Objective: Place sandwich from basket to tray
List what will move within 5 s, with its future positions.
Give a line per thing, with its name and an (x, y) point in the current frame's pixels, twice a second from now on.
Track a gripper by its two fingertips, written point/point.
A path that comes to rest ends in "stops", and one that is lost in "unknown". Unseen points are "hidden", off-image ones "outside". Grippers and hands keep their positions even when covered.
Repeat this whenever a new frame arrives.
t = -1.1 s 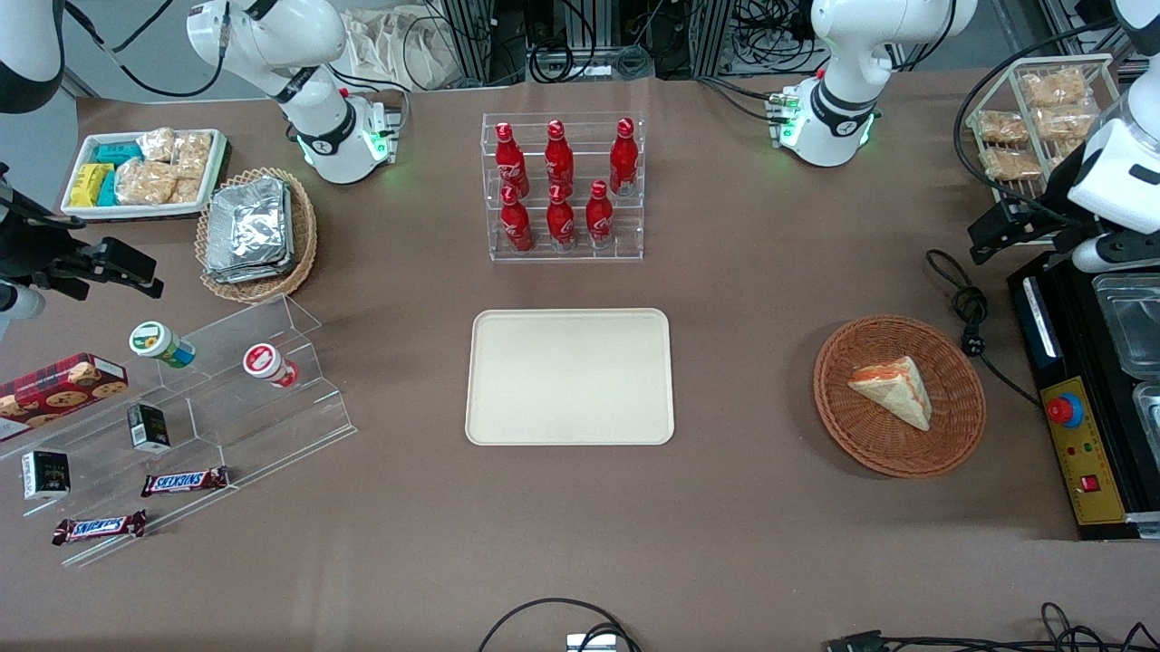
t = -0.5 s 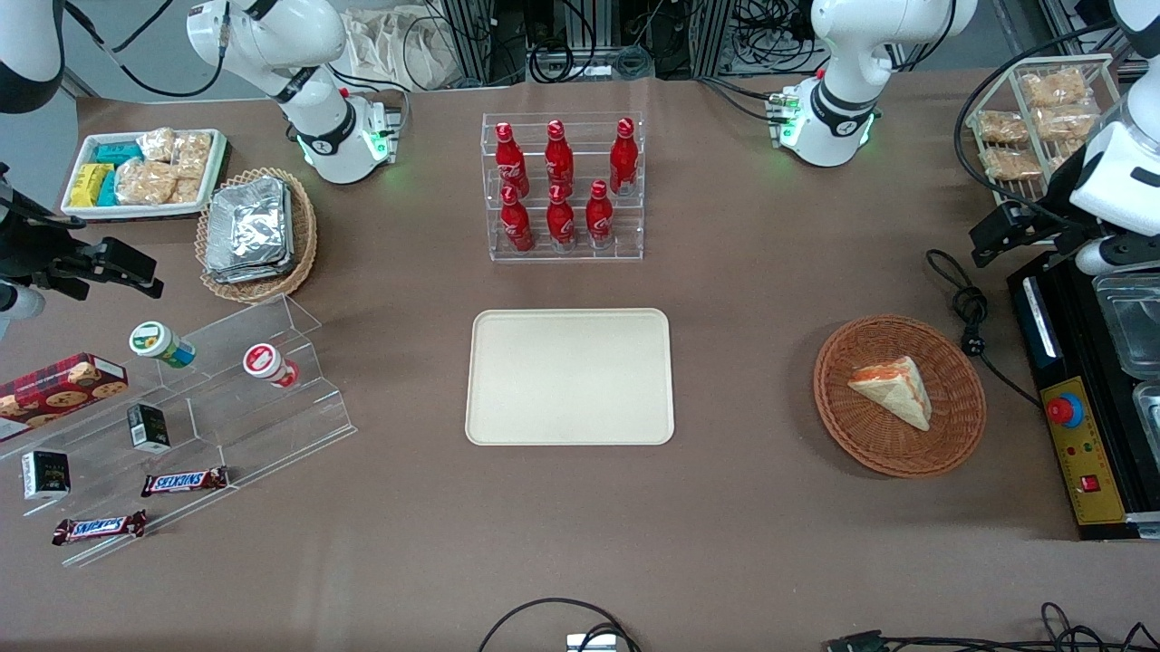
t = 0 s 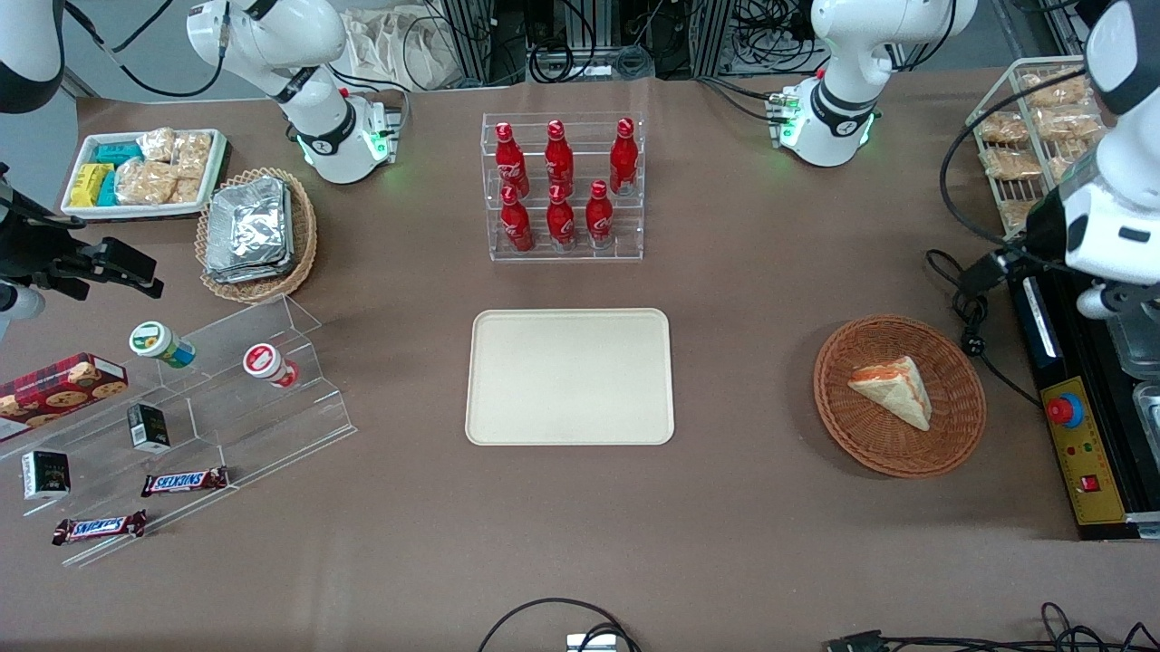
triangular sandwich: (894, 389) (894, 389) (894, 389) (894, 389) (894, 389) (893, 390) (898, 390) (908, 378) (860, 365) (756, 362) (679, 384)
gripper: (967, 292)/(1029, 263) (939, 364)/(979, 321) (920, 405)/(952, 363) (892, 404)/(918, 363) (888, 405)/(912, 364) (880, 404)/(900, 370) (883, 390)/(891, 378) (922, 364)/(933, 358) (849, 331)/(864, 328) (746, 321)/(760, 319) (666, 359)/(678, 358)

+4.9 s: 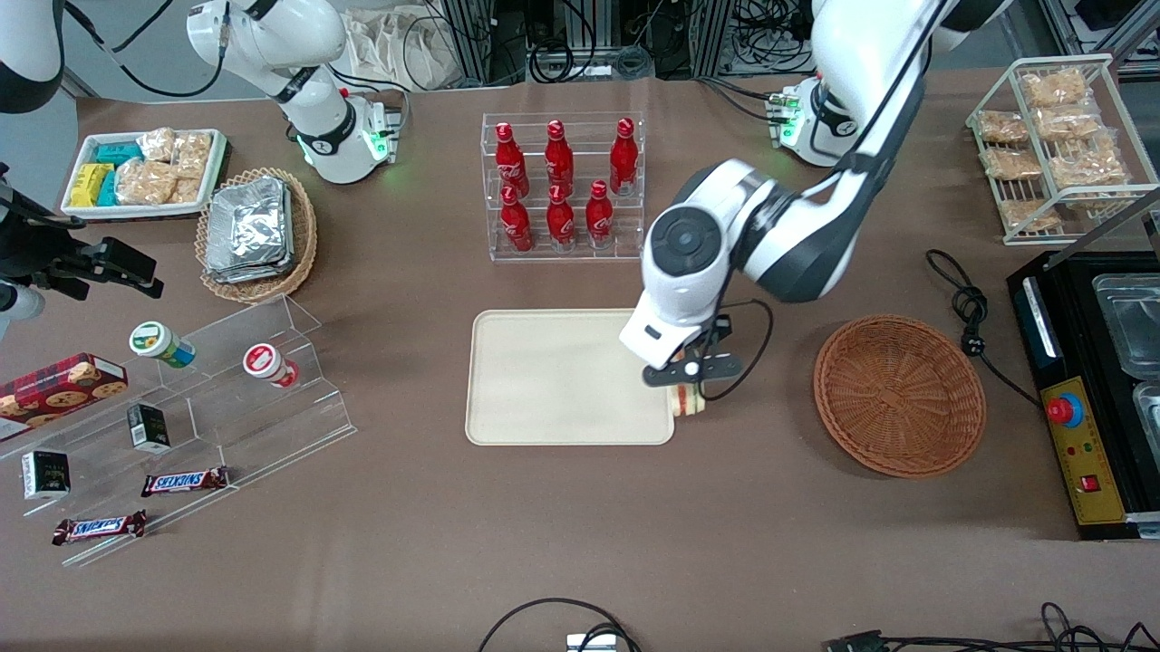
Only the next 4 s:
triangular sandwich: (687, 384) (655, 384) stops
gripper: (675, 352)/(687, 350) (643, 363)/(654, 363) (641, 365)/(651, 366) (633, 365)/(656, 366) (617, 367)/(666, 368) (650, 372)/(706, 371) (840, 364)/(908, 352) (946, 308)/(1010, 290) (954, 274)/(1019, 259)

